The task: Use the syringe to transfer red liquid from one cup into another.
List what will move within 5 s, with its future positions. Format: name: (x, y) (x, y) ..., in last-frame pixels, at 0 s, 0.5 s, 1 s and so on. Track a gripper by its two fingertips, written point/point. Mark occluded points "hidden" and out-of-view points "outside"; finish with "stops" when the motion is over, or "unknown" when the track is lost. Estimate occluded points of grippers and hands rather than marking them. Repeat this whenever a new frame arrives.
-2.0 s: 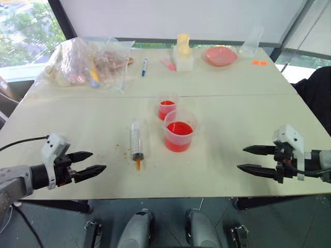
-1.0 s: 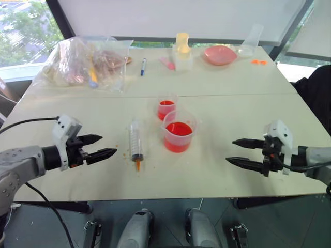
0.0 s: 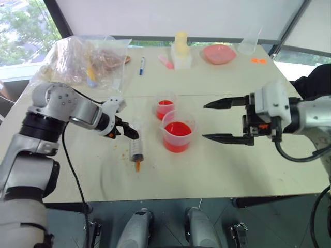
clear syringe with orange tip: (136, 143) (138, 111) (144, 71) (172, 50) (190, 93) (190, 100) (187, 107) (188, 103) (188, 97) (178, 40) (174, 60)
left gripper: (139, 138)/(136, 132) (145, 104)/(139, 100) (152, 60)/(142, 57) (180, 41)/(167, 36) (201, 95)/(188, 82) (201, 101)/(189, 88) (197, 109)/(185, 97) (196, 107)/(184, 95) (196, 103)/(184, 92) (187, 34)/(173, 27) (180, 65)/(169, 56)
right gripper: (202, 135)/(203, 107) (207, 122)/(213, 94) (217, 100)/(228, 73) (223, 69)/(243, 43) (218, 64)/(239, 36) (205, 75)/(220, 47) (201, 82)/(200, 76) (205, 78)/(210, 65) (209, 73)/(224, 50) (258, 45)/(277, 30) (216, 34)/(237, 14)

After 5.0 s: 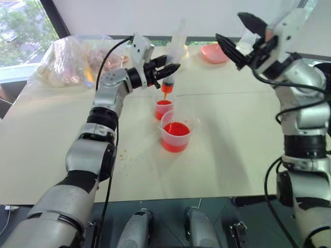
clear syringe with orange tip: (174, 60) (174, 63) (172, 67) (170, 68) (169, 69) (169, 70) (166, 72) (166, 45) (116, 62) (126, 133) (132, 145)
left gripper: (180, 65)/(169, 56) (180, 69)/(169, 59) (179, 74)/(168, 64) (177, 75)/(166, 65) (176, 75)/(164, 65) (176, 74)/(164, 64) (173, 75)/(162, 64) (175, 49)/(162, 38) (124, 58)/(123, 47) (119, 130)/(131, 122) (122, 131)/(134, 120)
right gripper: (216, 34)/(237, 14) (194, 35)/(209, 18) (185, 37)/(189, 28) (180, 38)/(180, 31) (176, 40)/(176, 34) (173, 44)/(173, 38) (171, 48)/(171, 42) (198, 26)/(216, 10) (195, 125)/(197, 101) (183, 140)/(183, 118) (183, 144)/(185, 123)

